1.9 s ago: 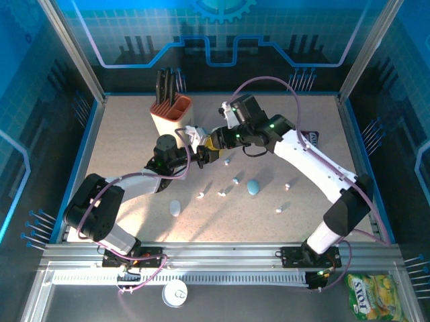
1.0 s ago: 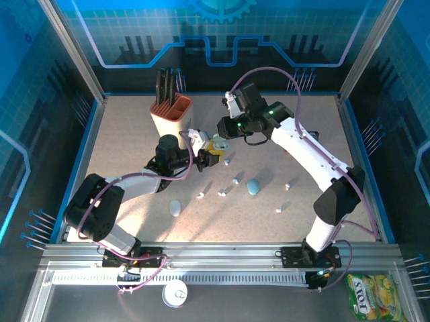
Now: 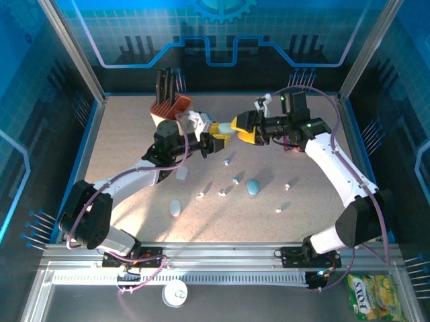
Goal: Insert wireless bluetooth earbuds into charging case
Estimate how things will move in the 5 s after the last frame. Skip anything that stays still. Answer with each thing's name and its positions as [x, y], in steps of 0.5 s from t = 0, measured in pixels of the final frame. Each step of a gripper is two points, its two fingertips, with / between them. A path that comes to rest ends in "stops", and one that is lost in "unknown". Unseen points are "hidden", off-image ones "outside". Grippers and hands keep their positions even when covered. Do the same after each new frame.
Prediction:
mint green charging case: [227, 129] [230, 128] [230, 124] [243, 125] [248, 140] [248, 146] [250, 146] [250, 146] [250, 146] hidden hidden
pale lavender charging case: [175, 208] [175, 208] [175, 208] [175, 208] [175, 208] [175, 208] [175, 208] [175, 208] hidden [203, 187] [220, 178]
robot's left gripper: [225, 127]/[229, 134] [229, 126]/[233, 133] [231, 121]/[236, 129] [223, 121]/[236, 139] [186, 143]/[207, 150] [165, 176]/[189, 175] [163, 202]/[186, 200] [167, 211]/[180, 209] [170, 209]/[179, 208] [193, 191]/[201, 195] [218, 176]/[222, 182]
robot's right gripper: [232, 125]/[239, 135] [231, 123]/[235, 134] [234, 120]/[235, 125] [249, 119]/[251, 123] [251, 138]/[253, 141] [249, 137]/[256, 145] [255, 135]/[267, 144] [256, 141]/[269, 149] [254, 138]/[267, 146] [239, 143]/[253, 148] [230, 161]/[242, 164]

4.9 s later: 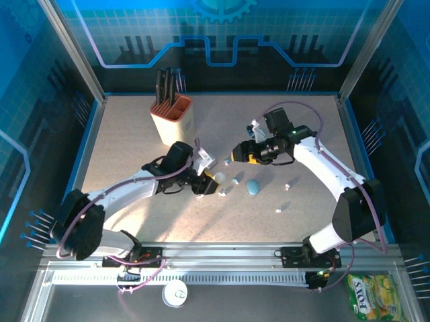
pale lavender charging case: [218, 179] [226, 171] [228, 167] [235, 141] [240, 124] [239, 124] [237, 124] [236, 123] [236, 124] [236, 126] [236, 128]
robot's left gripper: [214, 179]/[219, 185] [223, 170]/[227, 177] [223, 165]/[229, 175] [223, 140]/[234, 158] [233, 120]/[240, 137] [238, 118]/[242, 132] [240, 120]/[243, 131] [240, 121]/[243, 130] [240, 121]/[243, 130] [240, 121]/[242, 130] [239, 126]/[241, 133]
robot's right gripper: [233, 158]/[246, 161] [226, 166]/[235, 168] [229, 166]/[233, 168] [244, 138]/[245, 142] [247, 120]/[246, 124] [247, 121]/[246, 125] [244, 122]/[243, 126] [243, 121]/[243, 125] [243, 121]/[243, 125] [243, 122]/[242, 126] [251, 120]/[253, 133]

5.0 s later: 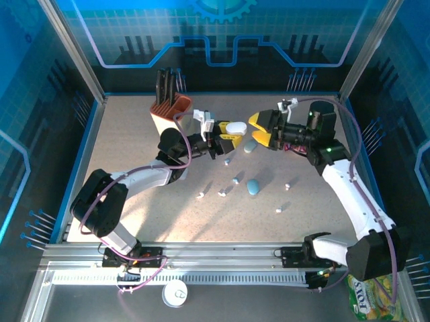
pale lavender charging case: [236, 128] [231, 132] [229, 133] [228, 133] [227, 134] [227, 137] stops
robot's left gripper: [239, 126]/[241, 134] [234, 132]/[236, 139] [234, 131]/[235, 138] [231, 133]/[234, 140] [230, 133]/[233, 140] [230, 136]/[233, 143] [232, 139]/[234, 147] stops
robot's right gripper: [251, 120]/[253, 133] [242, 139]/[255, 136] [240, 138]/[253, 135] [238, 138]/[251, 136] [237, 138]/[250, 136] [238, 137]/[251, 135] [237, 131]/[250, 130] [246, 127]/[258, 127] [280, 147]/[294, 156] [280, 164]/[294, 174] [279, 172]/[292, 182]

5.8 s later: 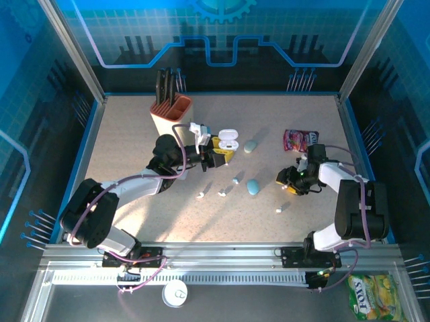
pale lavender earbud: [285, 187] [284, 186] [283, 186] [282, 186] [279, 185] [279, 182] [279, 178] [279, 175] hidden hidden hidden
robot's right gripper: [278, 182]/[287, 189] [281, 183]/[289, 190] [281, 179]/[289, 185] [280, 181]/[285, 186] [280, 182]/[283, 185] [279, 182]/[282, 184] [280, 176]/[284, 178] [278, 173]/[283, 174] [264, 150]/[268, 150] [235, 138]/[238, 137] [231, 141]/[235, 140]

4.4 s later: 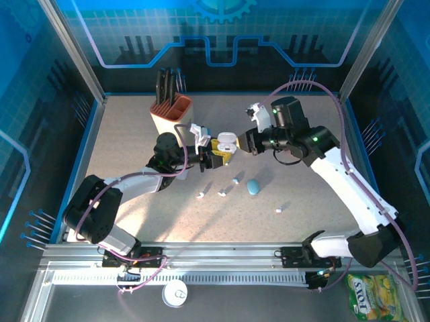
pale lavender earbud: [279, 210] [279, 210] [279, 210] [279, 210] [279, 210] [279, 210] [278, 210] [278, 207] [278, 192] [279, 181] [279, 181]
robot's right gripper: [238, 139]/[241, 138] [231, 141]/[234, 139] [232, 143]/[236, 141] [228, 147]/[236, 143] [266, 156]/[277, 157] [277, 203]/[287, 209] [276, 208]/[282, 212] [277, 207]/[281, 211] [279, 185]/[282, 189] [278, 178]/[283, 184] [279, 167]/[286, 173]

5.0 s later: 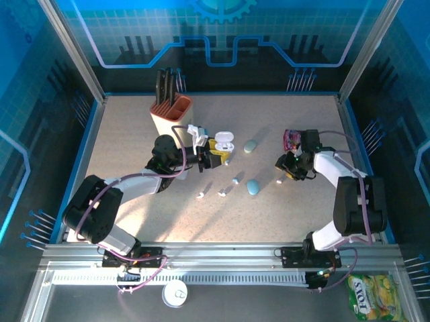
pale lavender charging case: [224, 142] [222, 142] [221, 143] [218, 142] [206, 138] [204, 136] [204, 137] [204, 137] [204, 137] [206, 136] [218, 133]
pale lavender earbud: [228, 146] [226, 146] [226, 147] [222, 147] [211, 142] [209, 140] [209, 141] [209, 141] [209, 141] [212, 140] [222, 137]
robot's left gripper: [227, 144]/[229, 151] [225, 144]/[227, 151] [225, 144]/[227, 151] [221, 145]/[224, 152] [209, 140]/[212, 146] [207, 139]/[211, 145] [207, 139]/[211, 145] [207, 139]/[211, 145] [207, 139]/[211, 145] [209, 138]/[213, 144] [221, 134]/[224, 141]
robot's right gripper: [279, 167]/[287, 174] [275, 169]/[283, 175] [275, 176]/[283, 182] [275, 168]/[286, 171] [270, 181]/[279, 176] [271, 183]/[277, 178] [273, 184]/[279, 179] [275, 184]/[280, 180] [277, 184]/[280, 182] [262, 173]/[266, 172] [246, 154]/[250, 154]

